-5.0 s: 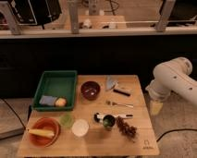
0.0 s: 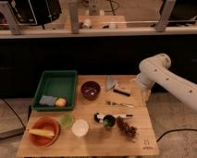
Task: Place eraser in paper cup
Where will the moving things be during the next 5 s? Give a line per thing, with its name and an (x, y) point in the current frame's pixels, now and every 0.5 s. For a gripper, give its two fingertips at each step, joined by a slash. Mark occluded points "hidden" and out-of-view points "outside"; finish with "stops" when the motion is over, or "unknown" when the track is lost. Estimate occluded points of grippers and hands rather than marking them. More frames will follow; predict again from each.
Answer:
robot's right gripper: (142, 100)/(130, 83) (141, 99)/(129, 83) (140, 99)/(128, 83) (139, 98)/(127, 82) (137, 98)/(125, 83) (136, 98)/(124, 83) (134, 98)/(122, 83) (133, 98)/(121, 84) (130, 95)/(123, 80) (127, 94)/(125, 79) (124, 96)/(125, 81)

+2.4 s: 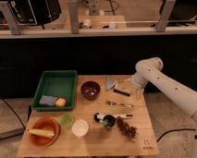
robot's right gripper: (136, 98)/(124, 83) (134, 98)/(123, 83) (133, 98)/(121, 84) (130, 96)/(122, 81) (127, 94)/(125, 78) (125, 96)/(125, 80) (124, 96)/(125, 80) (122, 95)/(124, 81) (123, 92)/(123, 84) (124, 89)/(124, 87) (125, 86)/(126, 85)

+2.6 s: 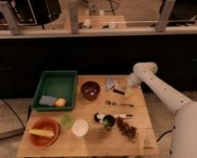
black and tan eraser: (122, 91) (122, 91) (122, 91) (121, 90) (121, 90) (121, 90) (120, 89) (120, 89) stops
robot's right gripper: (124, 96)/(125, 81) (124, 96)/(125, 80) (122, 95)/(123, 81) (123, 92)/(123, 85) (124, 88)/(124, 87) (125, 86)/(126, 85) (127, 84)/(127, 82) (126, 83)/(126, 82) (125, 84)/(125, 83) (124, 84)/(124, 83) (119, 87)/(119, 86)

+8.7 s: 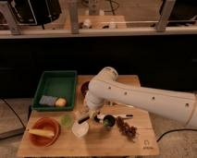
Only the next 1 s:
black and tan eraser: (86, 116) (84, 119) (77, 116)
robot's right gripper: (88, 111)/(87, 110) (87, 115)/(86, 113) (80, 112)/(79, 111)

